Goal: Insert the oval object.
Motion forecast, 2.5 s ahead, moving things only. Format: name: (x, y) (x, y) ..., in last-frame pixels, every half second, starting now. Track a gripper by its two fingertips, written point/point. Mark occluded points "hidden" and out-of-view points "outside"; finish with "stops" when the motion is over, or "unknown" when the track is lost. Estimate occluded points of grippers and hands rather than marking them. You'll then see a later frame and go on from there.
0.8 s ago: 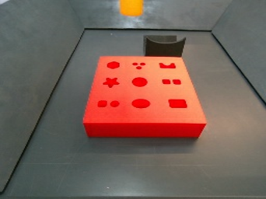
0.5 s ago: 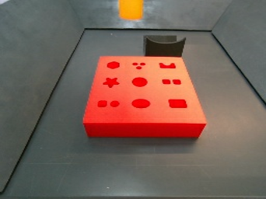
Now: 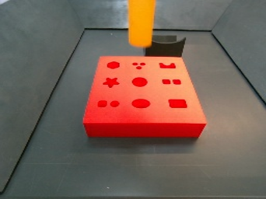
orange oval peg: (141, 17) (149, 41) (153, 61) (146, 74) (140, 85) (142, 92)
robot gripper: outside outside (141, 55)/(167, 56) (134, 68)/(159, 68) (129, 81)/(153, 80) (132, 89)/(154, 88)

